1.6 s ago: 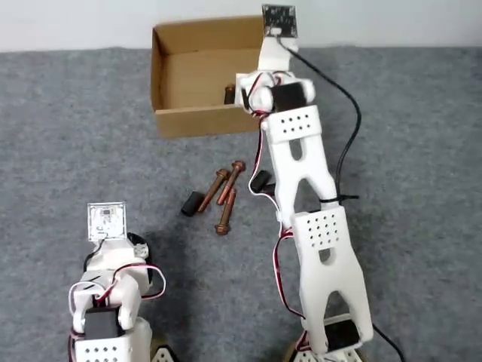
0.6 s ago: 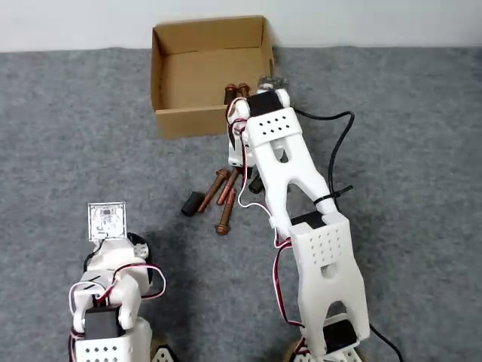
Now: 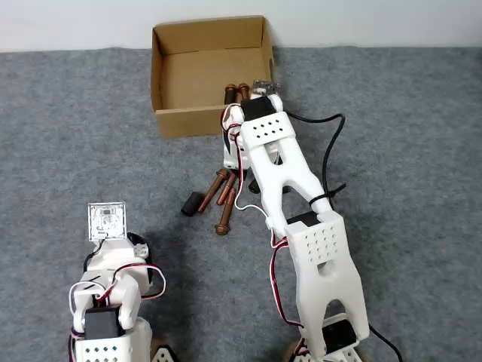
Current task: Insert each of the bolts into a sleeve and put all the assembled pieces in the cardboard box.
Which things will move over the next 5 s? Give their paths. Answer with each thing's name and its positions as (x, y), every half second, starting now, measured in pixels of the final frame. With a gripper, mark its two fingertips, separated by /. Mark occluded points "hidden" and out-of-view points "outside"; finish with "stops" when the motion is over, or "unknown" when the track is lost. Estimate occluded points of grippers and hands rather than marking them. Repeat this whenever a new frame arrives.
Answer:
black sleeve: (259, 182) (258, 182) (257, 180) (250, 149) (274, 179) hidden (319, 228) stops
left gripper: (130, 235)/(137, 237) (130, 235)/(137, 237) (130, 235)/(137, 237) (129, 235)/(137, 237) (128, 235)/(136, 237) (128, 235)/(136, 237) (116, 210)/(124, 211) (151, 198)/(160, 202) (173, 190)/(186, 195) (193, 182)/(208, 188) (210, 175)/(229, 182)
right gripper: (241, 176)/(267, 173) (245, 181)/(267, 176) (248, 183)/(265, 177) (242, 150)/(259, 146) (267, 180)/(284, 181) (287, 214)/(304, 216) (305, 224)/(326, 231) (309, 227)/(330, 234) stops

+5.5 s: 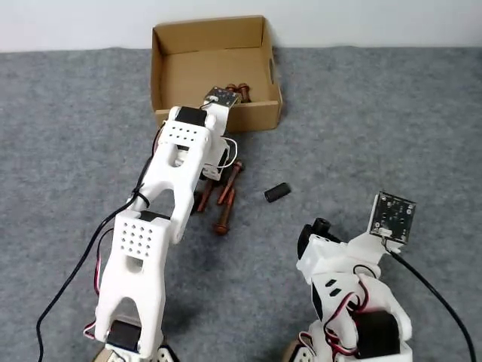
black sleeve: (320, 229) (320, 229) (304, 231) (276, 235) (238, 243) (230, 246) (230, 244) (229, 245) (235, 240) (253, 196) (275, 128)
copper bolt: (208, 189) (206, 188) hidden hidden (204, 196) (206, 208) (210, 216) (219, 230) (233, 234) (252, 193) (275, 127)
left gripper: (206, 177)/(221, 182) (203, 173)/(215, 177) (217, 159)/(230, 163) (214, 160)/(228, 164) (190, 180)/(204, 184) (189, 195)/(205, 196) (194, 208)/(211, 211) (205, 222)/(222, 230) (195, 222)/(228, 239) (170, 213)/(200, 228) (147, 206)/(154, 207)
right gripper: (309, 227)/(330, 234) (309, 227)/(330, 234) (292, 230)/(314, 234) (265, 236)/(286, 234) (228, 245)/(246, 234) (219, 250)/(238, 237) (219, 249)/(236, 234) (219, 251)/(236, 233) (226, 245)/(243, 227) (242, 200)/(261, 189) (261, 132)/(284, 131)

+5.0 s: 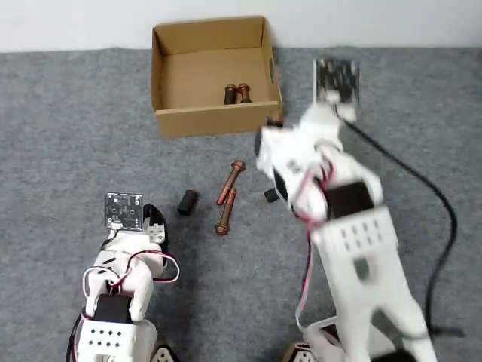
black sleeve: (275, 128) hidden hidden hidden hidden hidden hidden hidden (246, 103) (246, 103) hidden
black sleeve: (188, 202) (188, 202) (188, 202) (188, 202) (188, 202) (188, 202) (188, 202) (188, 202) (188, 202) (195, 210) (225, 191)
copper bolt: (275, 127) (251, 60) hidden hidden hidden (246, 99) (246, 99) (246, 99) (246, 99) (246, 99) hidden
copper bolt with black sleeve: (230, 98) (230, 98) hidden hidden (206, 98) hidden hidden hidden (207, 98) stops
copper bolt with black sleeve: (245, 97) hidden hidden hidden (262, 95) (262, 95) (262, 95) (262, 95) (262, 95) (262, 95) hidden
left gripper: (147, 206)/(154, 207) (146, 209)/(153, 210) (143, 209)/(150, 210) (140, 209)/(147, 210) (125, 210)/(132, 212) (117, 211)/(124, 212) stops
right gripper: (261, 132)/(284, 131) (237, 68)/(259, 67) (235, 82)/(257, 80) (232, 97)/(256, 94) (221, 116)/(245, 113) (204, 138)/(227, 132) (192, 160)/(214, 152) (185, 183)/(206, 175) (178, 207)/(198, 198) (186, 213)/(204, 205) (216, 193)/(234, 187)

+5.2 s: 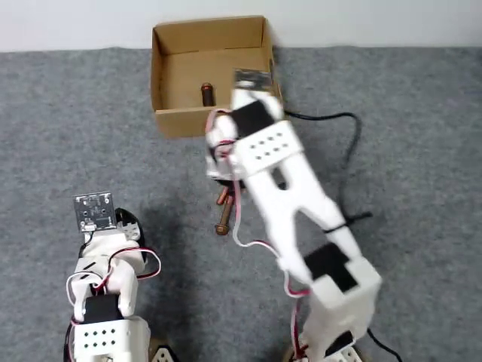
black sleeve: (236, 183) (298, 202) hidden (325, 229) (325, 229) (325, 229) (325, 229) (325, 229) (325, 229) (315, 228) (297, 226)
copper bolt: (231, 181) (231, 181) (231, 181) (231, 181) (231, 181) (231, 181) (231, 181) (228, 182) (231, 170) (226, 156) (213, 147)
left gripper: (118, 210)/(126, 211) (124, 209)/(132, 210) (120, 200)/(128, 201) (147, 191)/(158, 194) (198, 175)/(214, 180) (227, 168)/(246, 173) (228, 166)/(247, 171) (226, 169)/(240, 173) (228, 155)/(241, 158) (222, 140)/(235, 143) (207, 133)/(222, 137)
right gripper: (227, 186)/(246, 180) (290, 198)/(307, 202) (308, 216)/(327, 223) (314, 224)/(333, 233) (315, 226)/(334, 235) (315, 226)/(334, 235) (315, 226)/(334, 235) (315, 226)/(334, 235) (315, 226)/(334, 235) (304, 226)/(324, 233) (285, 226)/(306, 229)

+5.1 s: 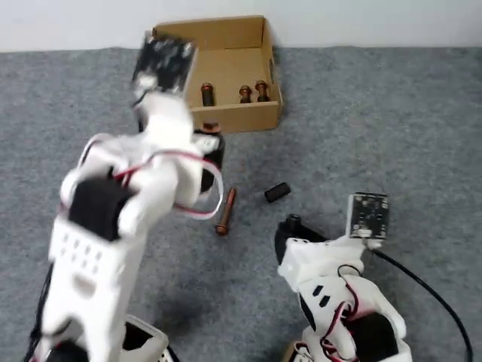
black sleeve: (293, 225) (252, 227) (230, 233) (230, 232) (230, 234) (238, 229) (312, 195) (325, 164) (285, 99) (255, 65) (245, 72)
copper bolt: (210, 145) (197, 172) (204, 205) (212, 214) (224, 225) (236, 228) (313, 190) (326, 160) (286, 95) (255, 61) (245, 68)
left gripper: (204, 132)/(219, 136) (186, 162)/(202, 164) (186, 194)/(204, 196) (194, 203)/(212, 206) (202, 213)/(224, 222) (170, 207)/(200, 216) (139, 207)/(148, 209) (145, 221)/(153, 222) (138, 222)/(146, 223) (133, 223)/(142, 224) (133, 223)/(142, 224)
right gripper: (281, 226)/(302, 228) (242, 229)/(262, 220) (219, 236)/(238, 223) (218, 236)/(236, 220) (219, 238)/(236, 220) (227, 234)/(246, 216) (299, 192)/(322, 196) (312, 164)/(335, 168) (272, 100)/(296, 102) (243, 66)/(265, 65) (234, 78)/(254, 74)

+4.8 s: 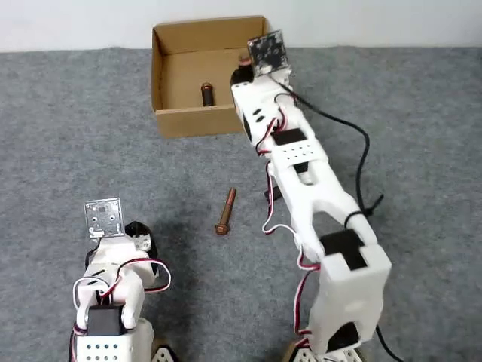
black sleeve: (245, 72) hidden hidden hidden hidden (246, 102) stops
black sleeve: (277, 192) (277, 192) (277, 192) (277, 192) (277, 192) (277, 192) (277, 192) (277, 194) hidden hidden (344, 224)
copper bolt: (245, 68) hidden hidden hidden hidden (249, 100) stops
left gripper: (133, 223)/(142, 224) (133, 223)/(142, 224) (133, 223)/(142, 224) (133, 223)/(142, 224) (133, 223)/(142, 224) (133, 223)/(142, 224) (133, 223)/(142, 224) (133, 223)/(142, 224) (134, 219)/(142, 219) (135, 213)/(143, 213) (137, 194)/(145, 195)
right gripper: (235, 74)/(255, 70) (233, 85)/(254, 80) (230, 97)/(254, 90) (229, 120)/(255, 114) (238, 167)/(265, 162) (246, 184)/(272, 179) (261, 190)/(286, 186) (266, 195)/(286, 190) (290, 200)/(308, 200) (319, 206)/(337, 211) (331, 222)/(353, 230)

